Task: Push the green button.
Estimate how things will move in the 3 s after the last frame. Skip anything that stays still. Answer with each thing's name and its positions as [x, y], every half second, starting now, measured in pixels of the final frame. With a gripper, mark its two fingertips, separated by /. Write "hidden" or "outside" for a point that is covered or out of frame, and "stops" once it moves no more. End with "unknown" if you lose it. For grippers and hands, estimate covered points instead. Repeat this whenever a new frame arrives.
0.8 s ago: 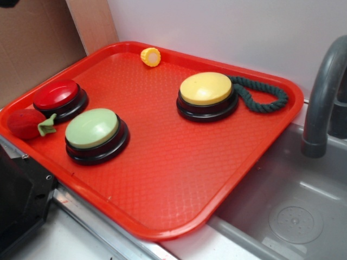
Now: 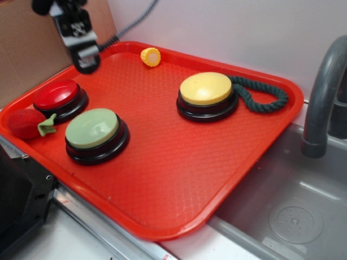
robot's right gripper: [80, 41]/[95, 63] [87, 93]/[92, 123] [88, 108]/[94, 135] [90, 111]/[96, 137] [82, 94]/[90, 119] [77, 73]/[89, 97] [77, 58]/[90, 80]

